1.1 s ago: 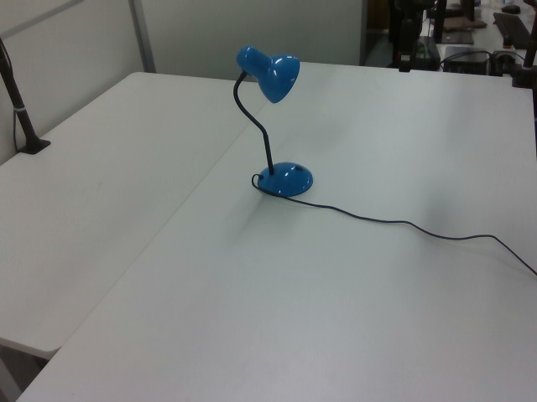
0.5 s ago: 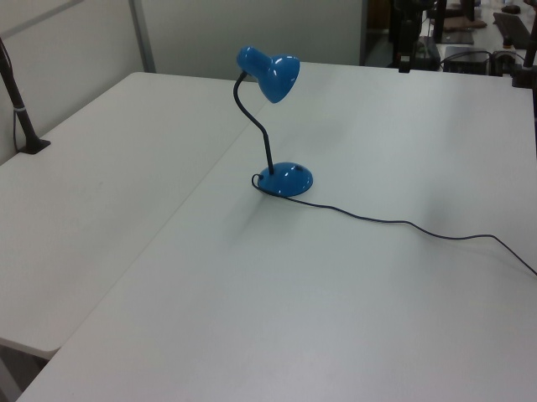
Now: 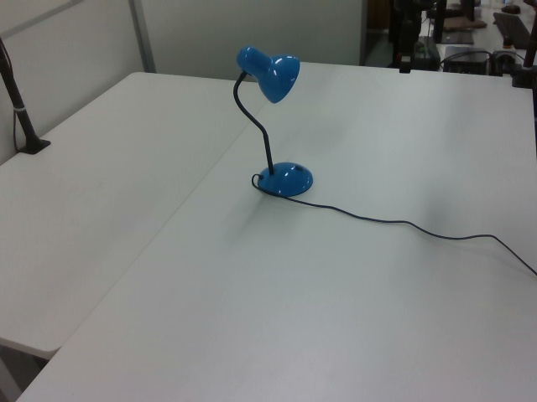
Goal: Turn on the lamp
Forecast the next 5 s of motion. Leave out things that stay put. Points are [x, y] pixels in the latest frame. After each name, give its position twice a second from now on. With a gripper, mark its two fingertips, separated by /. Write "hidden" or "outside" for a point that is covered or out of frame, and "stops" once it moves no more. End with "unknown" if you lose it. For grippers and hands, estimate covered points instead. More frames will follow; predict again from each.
gripper: [411, 59]/[406, 73] [401, 66]/[409, 80] [365, 108]/[367, 118] [320, 142]/[320, 142] [301, 151]/[301, 151] [298, 158]/[298, 158] [297, 163]/[297, 163] [297, 164]/[297, 164] [297, 165]/[296, 165] [296, 166]/[296, 166] [320, 165]/[320, 167]

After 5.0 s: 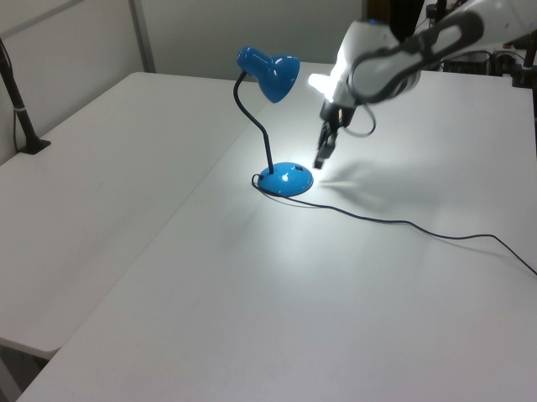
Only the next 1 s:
gripper: [321, 164]/[321, 167] [388, 106]/[392, 116] [413, 68]/[406, 82]

